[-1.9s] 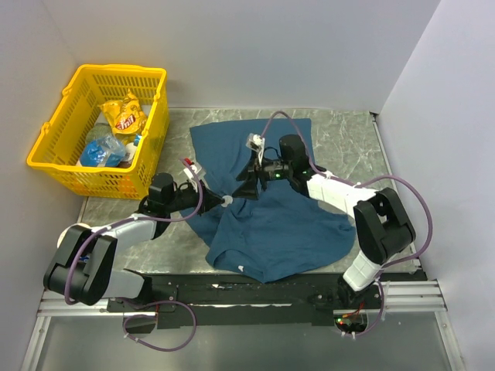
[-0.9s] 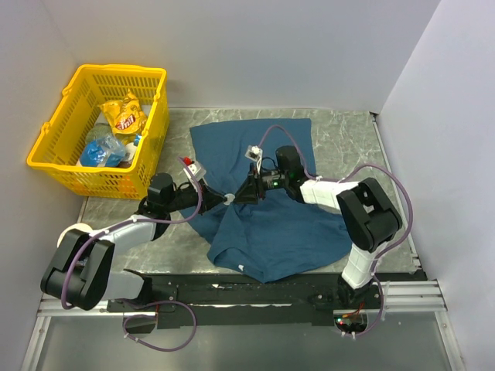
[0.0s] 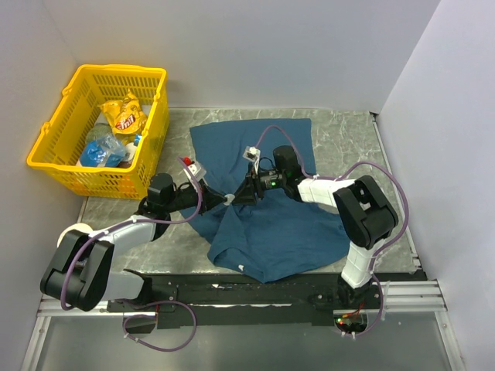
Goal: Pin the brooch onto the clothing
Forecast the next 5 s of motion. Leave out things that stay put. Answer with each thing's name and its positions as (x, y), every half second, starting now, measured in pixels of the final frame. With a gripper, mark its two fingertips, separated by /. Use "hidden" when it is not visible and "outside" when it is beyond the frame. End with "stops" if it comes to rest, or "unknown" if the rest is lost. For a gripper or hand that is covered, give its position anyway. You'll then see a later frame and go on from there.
robot's left gripper: (226, 198)/(226, 198) (227, 198)/(227, 198) (226, 198)/(226, 198) (226, 198)/(226, 198) (225, 197)/(225, 197) (224, 194)/(224, 194) (223, 192)/(223, 192) (223, 193)/(223, 193) (224, 194)/(224, 194) (224, 192)/(224, 192) (219, 187)/(219, 187)
robot's right gripper: (232, 202)/(235, 194) (234, 205)/(236, 196) (232, 203)/(233, 197) (229, 203)/(230, 198) (226, 204)/(226, 201) (224, 202)/(224, 201) (224, 200)/(224, 200) (223, 203)/(223, 202) (224, 205)/(227, 198) (229, 188)/(239, 170) (233, 181)/(242, 177)

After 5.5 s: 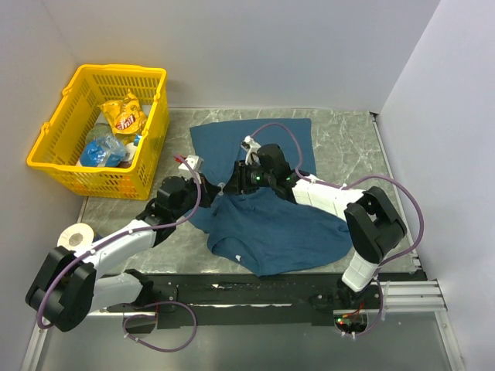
small round brooch: (221, 189) (220, 190) (220, 190) (220, 189) (220, 191) (220, 193) (220, 196) (220, 197) (220, 197) hidden (209, 216)
robot's right gripper: (223, 190)/(229, 189) (220, 186)/(222, 185) (220, 186)/(224, 185) (222, 187)/(227, 186) (222, 188)/(223, 188) (222, 192)/(222, 192) (221, 195)/(221, 195) (221, 197)/(221, 197) (221, 196)/(221, 196) (217, 200)/(217, 200) (213, 208)/(213, 208)

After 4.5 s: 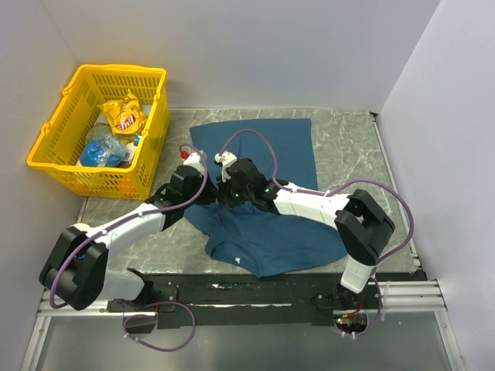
small round brooch: hidden (210, 216) (207, 219) (207, 219) (207, 218) (206, 217) (205, 216) (204, 214) (208, 206) (208, 198) (208, 192)
robot's left gripper: (218, 191)/(218, 191) (219, 187)/(219, 187) (204, 184)/(217, 184) (180, 191)/(194, 187) (176, 195)/(190, 190) (177, 194)/(191, 189) (177, 192)/(190, 187) (176, 190)/(189, 185) (180, 193)/(190, 190) (193, 194)/(200, 192) (208, 197)/(209, 196)
robot's right gripper: (217, 200)/(217, 200) (213, 208)/(213, 208) (213, 209)/(213, 209) (194, 208)/(200, 202) (200, 222)/(205, 217) (203, 220)/(208, 216) (201, 215)/(206, 211) (201, 210)/(201, 210) (207, 202)/(207, 202) (204, 190)/(204, 190) (204, 187)/(204, 187)

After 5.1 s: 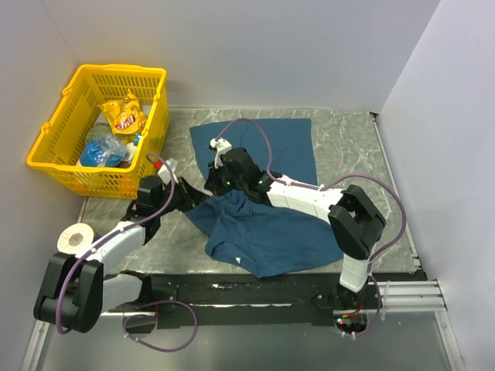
robot's left gripper: (209, 196)/(209, 196) (205, 194)/(205, 194) (209, 193)/(209, 193) (213, 195)/(213, 195) (221, 201)/(221, 201) (223, 203)/(223, 203) (220, 195)/(220, 195) (212, 201)/(212, 201) (217, 202)/(217, 202) (213, 206)/(213, 206) (212, 207)/(212, 207)
robot's right gripper: (205, 186)/(205, 186) (207, 180)/(220, 174) (210, 178)/(216, 174) (217, 184)/(221, 182) (221, 190)/(226, 183) (222, 197)/(223, 191) (223, 193)/(231, 184) (233, 189)/(248, 182) (238, 190)/(253, 183) (230, 206)/(243, 198) (234, 204)/(246, 197)

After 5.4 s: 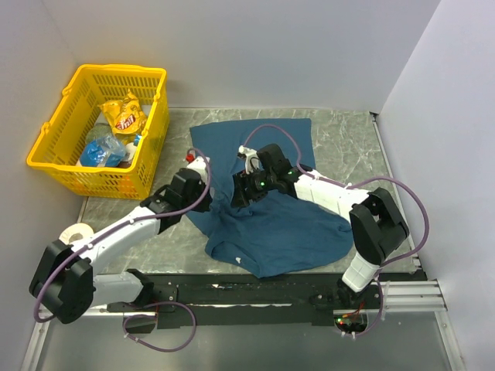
small round brooch: (212, 192) hidden hidden hidden hidden (217, 188) (220, 185) (222, 185) (222, 186) (221, 185) (221, 181)
robot's left gripper: (211, 200)/(211, 200) (211, 208)/(211, 208) (211, 209)/(211, 209) (210, 208)/(210, 208) (213, 203)/(213, 203) (213, 190)/(213, 190) (223, 191)/(223, 191) (222, 191)/(222, 191) (222, 193)/(222, 193) (222, 196)/(222, 196) (218, 186)/(223, 193)
robot's right gripper: (231, 205)/(243, 199) (232, 205)/(244, 199) (232, 206)/(243, 200) (236, 202)/(248, 198) (237, 201)/(248, 198) (232, 205)/(243, 197) (226, 184)/(234, 168) (225, 188)/(227, 175) (234, 180)/(237, 162) (227, 189)/(227, 176) (223, 182)/(223, 182)

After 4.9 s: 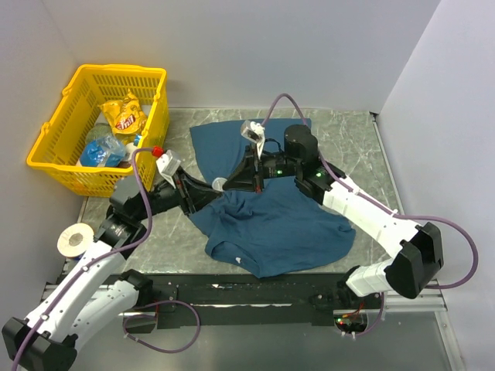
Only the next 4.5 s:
small round brooch: (220, 184) (233, 155) (222, 153) (222, 152) (221, 153) (219, 151) (213, 143) (214, 158) (218, 181) (221, 190)
robot's left gripper: (219, 188)/(222, 192) (207, 157)/(224, 168) (206, 144)/(221, 145) (210, 149)/(221, 148) (216, 149)/(220, 149) (220, 147)/(220, 147) (210, 136)/(210, 136) (213, 150)/(213, 150) (216, 177)/(216, 177) (221, 185)/(221, 185)
robot's right gripper: (223, 184)/(223, 184) (238, 157)/(238, 157) (226, 155)/(226, 155) (224, 154)/(224, 154) (223, 155)/(223, 155) (223, 153)/(224, 152) (250, 144)/(279, 125) (252, 173)/(275, 147) (241, 198)/(251, 171) (226, 188)/(231, 171)

